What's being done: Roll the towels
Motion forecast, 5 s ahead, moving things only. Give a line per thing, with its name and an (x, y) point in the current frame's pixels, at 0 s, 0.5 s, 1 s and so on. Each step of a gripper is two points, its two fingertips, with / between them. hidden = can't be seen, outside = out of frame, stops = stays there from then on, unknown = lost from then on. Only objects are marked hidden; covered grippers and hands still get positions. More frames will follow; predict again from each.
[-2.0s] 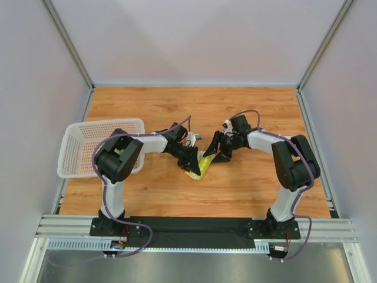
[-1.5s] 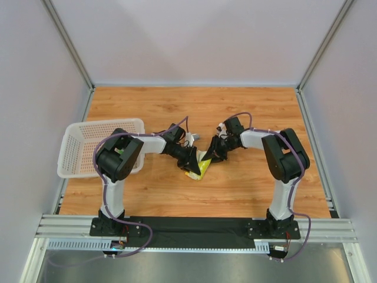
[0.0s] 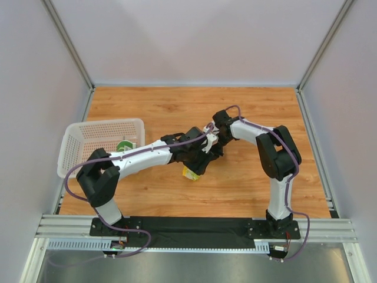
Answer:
yellow and white rolled towel: (197, 166) (198, 167) (196, 166) (198, 166) (201, 167) (198, 168) (194, 168) (192, 169) (189, 165) (185, 157) (180, 139)
robot's left gripper: (195, 166)/(204, 173) (195, 171)/(203, 177) (190, 169)/(198, 175) (195, 172)/(195, 172) (198, 174)/(198, 174) (194, 175)/(194, 175) (191, 175)/(191, 175) (188, 177)/(188, 177) (187, 177)/(187, 177) (176, 174)/(188, 169) (176, 142)/(189, 142)
robot's right gripper: (201, 161)/(203, 162) (200, 162)/(203, 163) (200, 162)/(202, 163) (202, 161)/(205, 163) (218, 154)/(225, 159) (219, 149)/(226, 156) (201, 163)/(208, 169) (193, 164)/(199, 169) (190, 167)/(191, 168) (186, 160)/(188, 161) (180, 134)/(181, 135)

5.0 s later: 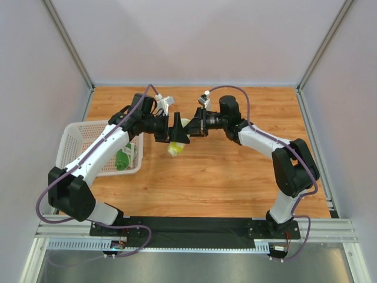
yellow and white rolled towel: (179, 137) (177, 134) (177, 137) (178, 138) (161, 136) (126, 139) (99, 154) (105, 150) (117, 149) (122, 148) (123, 149)
white perforated plastic basket: (100, 148) (100, 148) (100, 148) (100, 148) (100, 148) (100, 148) (100, 148) (102, 147) (109, 144) (113, 142) (112, 143)
green rolled towel: (124, 155) (124, 155) (124, 155) (124, 155) (124, 155) (124, 155) (124, 155) (126, 154) (132, 151) (137, 149) (138, 150)
robot's left gripper: (176, 142)/(189, 142) (182, 142)/(186, 142) (177, 145)/(186, 144) (180, 145)/(182, 145) (164, 138)/(164, 137) (115, 143)/(116, 143) (97, 160)/(97, 160) (105, 156)/(106, 156) (122, 151)/(123, 151) (127, 153)/(128, 152) (118, 156)/(130, 149)
robot's right gripper: (180, 133)/(180, 134) (177, 126)/(177, 127) (180, 131)/(180, 132) (180, 135)/(181, 136) (183, 131)/(188, 134) (190, 134)/(196, 139) (191, 138)/(197, 142) (192, 140)/(198, 144) (198, 136)/(204, 141) stops

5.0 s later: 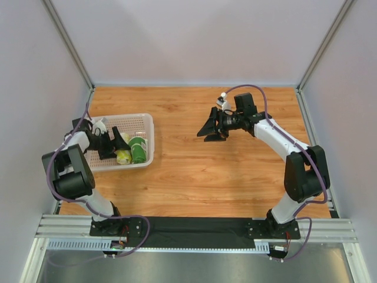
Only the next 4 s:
robot's left gripper: (118, 156)/(130, 149) (107, 145)/(122, 138) (101, 133)/(118, 128) (101, 149)/(119, 142) (104, 154)/(123, 148) (88, 159)/(109, 150) (92, 150)/(112, 142) (101, 155)/(120, 151) (102, 152)/(120, 148)
robot's right gripper: (198, 135)/(204, 140) (198, 135)/(204, 140) (203, 128)/(211, 131) (206, 120)/(217, 121) (187, 129)/(197, 127) (159, 158)/(169, 151) (159, 149)/(170, 140) (168, 160)/(180, 149) (169, 160)/(181, 149)

